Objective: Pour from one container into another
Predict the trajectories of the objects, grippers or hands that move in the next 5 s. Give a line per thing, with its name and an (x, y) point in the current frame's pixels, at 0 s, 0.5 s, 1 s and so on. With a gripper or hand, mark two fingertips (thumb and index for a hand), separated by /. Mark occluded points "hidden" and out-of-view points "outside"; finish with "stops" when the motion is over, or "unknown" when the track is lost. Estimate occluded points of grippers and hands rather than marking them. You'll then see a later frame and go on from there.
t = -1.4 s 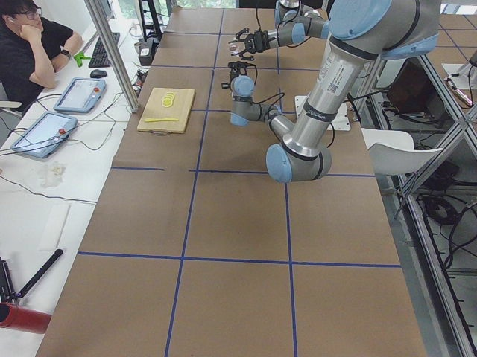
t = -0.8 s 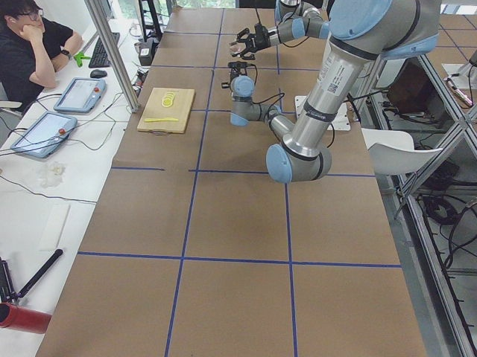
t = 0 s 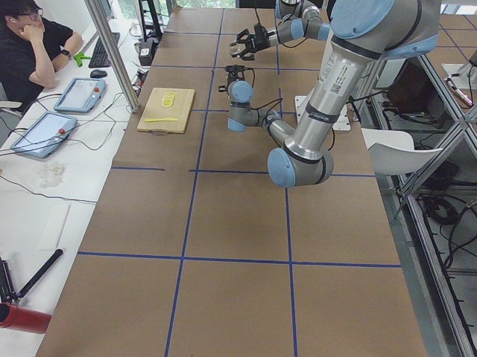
metal jigger: hidden hidden hidden (233, 121) (233, 136) (234, 145) (235, 153) (235, 160) (236, 163) stops
robot's left gripper: (227, 89)/(231, 89) (227, 97)/(231, 97) (232, 116)/(236, 115) (231, 128)/(235, 126) (230, 140)/(234, 138) (237, 149)/(241, 146) (232, 156)/(235, 153) (230, 165)/(232, 161) (231, 162)/(233, 158) (232, 166)/(233, 163) (233, 165)/(235, 162)

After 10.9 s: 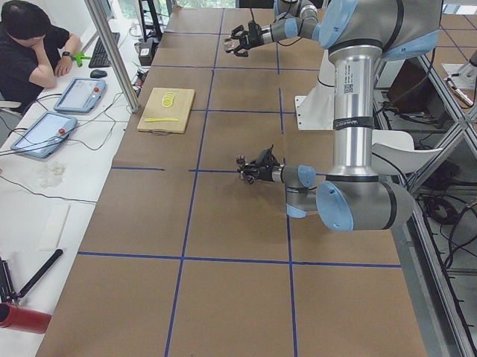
robot's left gripper: (238, 170)/(240, 167) (238, 170)/(240, 167) (238, 171)/(241, 166) (237, 171)/(241, 165) (236, 174)/(245, 159) (232, 170)/(241, 154) (231, 165)/(239, 149) (229, 150)/(239, 136) (204, 157)/(221, 147) (175, 183)/(194, 172) (164, 211)/(182, 197)

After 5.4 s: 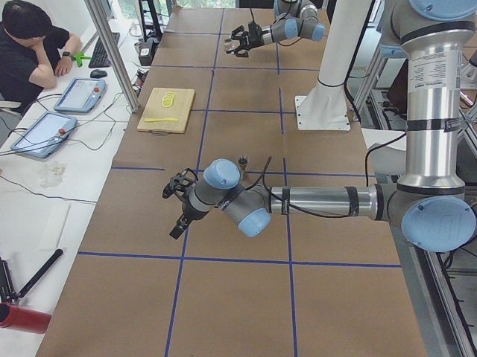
small clear glass cup: (229, 46) (229, 46) (229, 46) (229, 46) (230, 46) (231, 46) (233, 49) (236, 53) (238, 56) (240, 58) (242, 60)
hand on the left: outside outside outside outside outside outside (49, 46)/(56, 44) (74, 52)/(81, 54) stops
robot's left gripper: (181, 240)/(193, 219) (208, 264)/(214, 239) (204, 280)/(207, 250) (198, 275)/(203, 245) (197, 266)/(204, 238) stops
robot's right gripper: (223, 49)/(222, 39) (223, 49)/(222, 39) (224, 49)/(222, 39) (224, 50)/(223, 40) (224, 49)/(223, 40) (226, 50)/(226, 42) (229, 51)/(229, 45) (231, 56)/(231, 52) (232, 60)/(233, 55) (235, 62)/(236, 58) (238, 64)/(238, 60)

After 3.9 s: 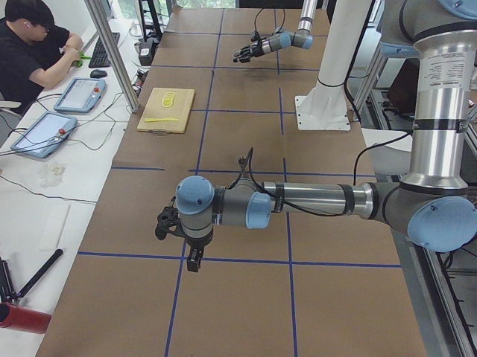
hand on the left: (74, 52)/(81, 54) (74, 53)/(81, 55) (74, 54)/(80, 56) (73, 54)/(80, 56) (73, 54)/(80, 56) (73, 54)/(80, 56) (60, 50)/(64, 52) (46, 46)/(47, 49) (33, 42)/(31, 45) stops
robot's right gripper: (231, 59)/(232, 55) (235, 62)/(235, 57) (237, 64)/(238, 60) (238, 65)/(239, 60) (238, 65)/(239, 60) (239, 67)/(241, 58) (239, 65)/(240, 56) (238, 60)/(239, 52) (236, 57)/(237, 49) (224, 49)/(225, 40) (219, 38)/(219, 29)

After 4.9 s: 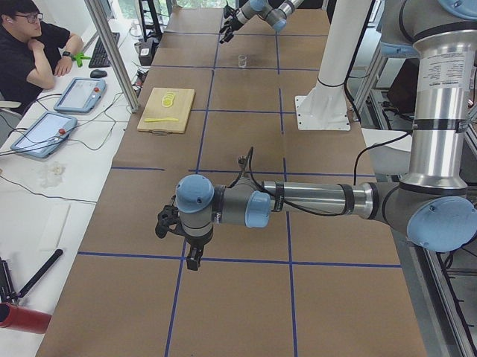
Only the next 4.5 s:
hand on the left: (32, 42)/(29, 45) (32, 42)/(29, 45) (32, 42)/(28, 45) (31, 42)/(28, 45) (38, 36)/(37, 37) (45, 31)/(47, 30) (47, 28)/(52, 26) (45, 29)/(50, 26) (43, 30)/(48, 27) (41, 32)/(48, 29)
hand on the right: (55, 68)/(57, 75) (55, 68)/(57, 75) (55, 68)/(57, 75) (55, 68)/(57, 75) (55, 68)/(58, 75) (56, 68)/(58, 75) (56, 68)/(58, 75) (56, 68)/(58, 75) (54, 64)/(55, 69) (44, 41)/(42, 39)
robot's right gripper: (219, 42)/(219, 33) (226, 23)/(223, 14) (238, 5)/outside (250, 6)/(250, 0) (253, 9)/(253, 4) (250, 9)/(250, 4) stops

